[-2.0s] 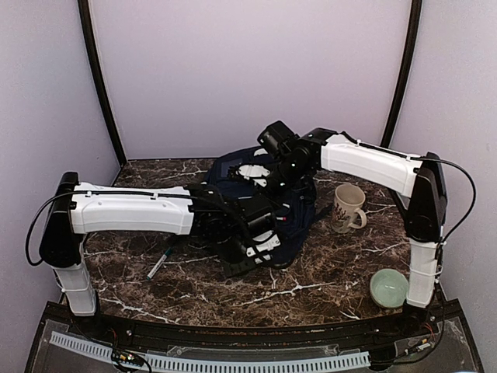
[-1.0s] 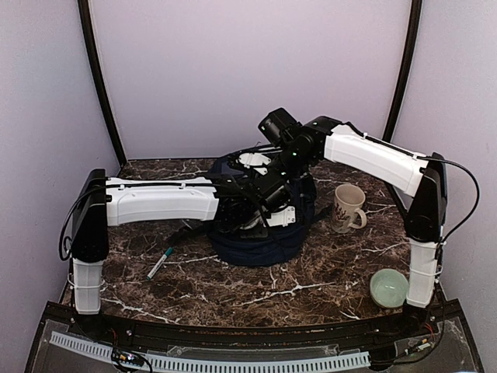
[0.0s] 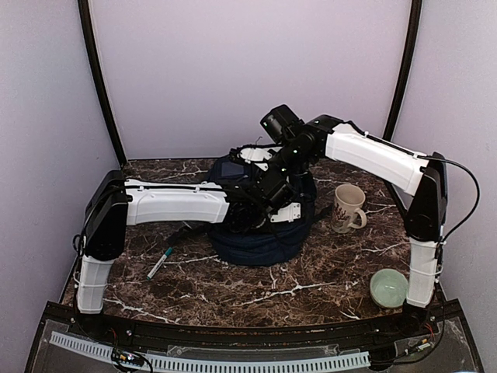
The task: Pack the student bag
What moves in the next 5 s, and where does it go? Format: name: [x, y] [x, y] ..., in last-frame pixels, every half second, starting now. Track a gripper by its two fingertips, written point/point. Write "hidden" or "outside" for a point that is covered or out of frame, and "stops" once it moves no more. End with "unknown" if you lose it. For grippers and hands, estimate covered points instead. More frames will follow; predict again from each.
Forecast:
white marker with teal cap: [160, 263] [160, 263] [160, 263] [160, 263] [160, 263] [160, 263] [160, 263] [178, 272] [178, 272] [177, 273] [183, 274]
left gripper: [261, 222]/[259, 216] [242, 241]/[238, 235] [214, 258]/[206, 254] [177, 238]/[167, 237] [171, 245]/[160, 243] [169, 253]/[157, 250] [167, 261]/[155, 257] [196, 271]/[187, 267] [186, 269]/[178, 267] [184, 273]/[176, 270] [187, 275]/[182, 272]
right gripper: [263, 185]/[268, 186] [262, 187]/[267, 189] [262, 191]/[266, 192] [262, 194]/[266, 195] [262, 196]/[266, 198] stops

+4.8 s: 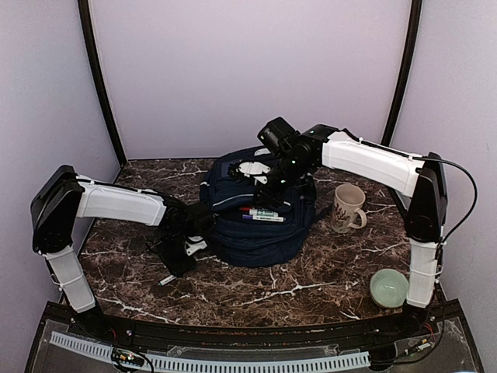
white marker with teal cap: [177, 274] [197, 273] [237, 249] hidden hidden hidden hidden [259, 225] hidden hidden hidden
left gripper: [182, 276]/[175, 272] [200, 274]/[196, 270] [244, 249]/[242, 244] [258, 240]/[256, 235] [261, 234]/[260, 229] [260, 232]/[258, 226] [247, 241]/[244, 235] [225, 258]/[218, 255] [213, 256]/[206, 251] [208, 235]/[205, 227] [208, 221]/[207, 211]
right gripper: [262, 198]/[266, 200] [262, 198]/[266, 200] [262, 197]/[267, 198] [263, 195]/[268, 197] [264, 194]/[269, 195] [264, 195]/[268, 196] [264, 200]/[269, 201] [265, 208]/[270, 210] [267, 214]/[273, 217] [269, 217]/[277, 221] [271, 219]/[281, 224]

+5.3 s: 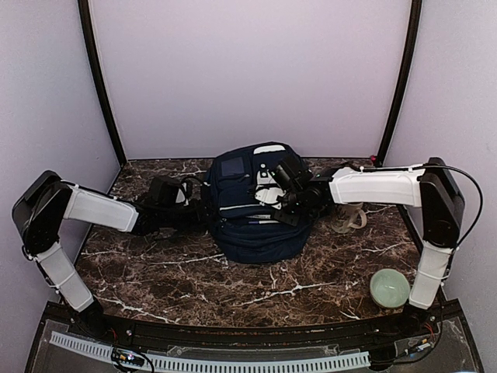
left gripper: [214, 221]/[213, 213] [215, 222]/[214, 215] [211, 227]/[209, 219] [220, 227]/[219, 222] [222, 230]/[221, 225] [231, 230]/[230, 225] [244, 231]/[244, 226] [260, 237]/[260, 232] [254, 241]/[253, 236] [249, 245]/[248, 239] [251, 245]/[251, 240]
right gripper: [273, 217]/[283, 221] [272, 219]/[282, 221] [240, 200]/[248, 202] [244, 200]/[250, 202] [244, 200]/[249, 202] [244, 200]/[250, 202] [245, 200]/[251, 202] [257, 199]/[263, 201] [278, 196]/[285, 199] [295, 193]/[303, 196] [284, 193]/[292, 195]

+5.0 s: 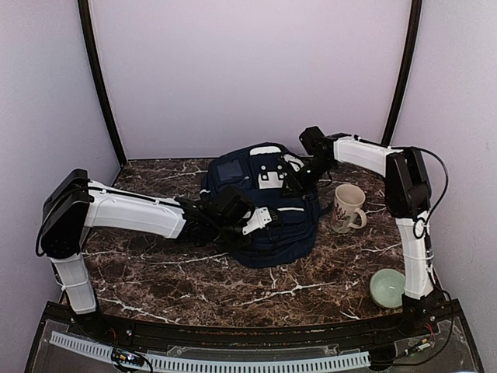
navy backpack: [262, 205] [251, 212] [250, 218] [252, 212] [252, 211] [252, 211] [251, 211] [247, 212] [238, 217] [230, 219] [228, 219]
left gripper: [252, 246]/[251, 240] [256, 256]/[255, 251] [264, 256]/[264, 250] [273, 244]/[272, 239] [272, 243]/[271, 237] [272, 242]/[271, 237] [270, 243]/[270, 237] [260, 245]/[259, 240] [234, 251]/[233, 245] [221, 256]/[221, 251] [212, 228]/[211, 221]
right gripper: [283, 193]/[290, 195] [281, 197]/[290, 200] [308, 201]/[317, 207] [292, 224]/[300, 228] [291, 229]/[296, 233] [291, 228]/[296, 232] [295, 225]/[299, 228] [297, 221]/[302, 224] [296, 217]/[301, 220] [286, 211]/[292, 216] [314, 169]/[325, 183]

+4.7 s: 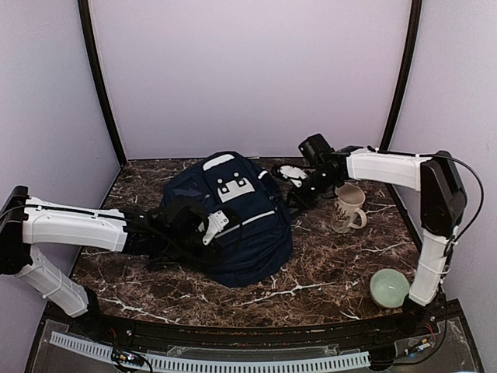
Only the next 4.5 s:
left gripper: [219, 256]/[220, 250] [206, 201]/[204, 194] [181, 192]/[179, 178] [155, 183]/[155, 162] [147, 182]/[146, 157] [148, 186]/[148, 161] [150, 190]/[152, 163] stops
right gripper: [286, 204]/[294, 212] [341, 136]/[354, 156] [362, 135]/[372, 155] [382, 135]/[389, 155] [388, 138]/[394, 158] [385, 140]/[391, 160] stops

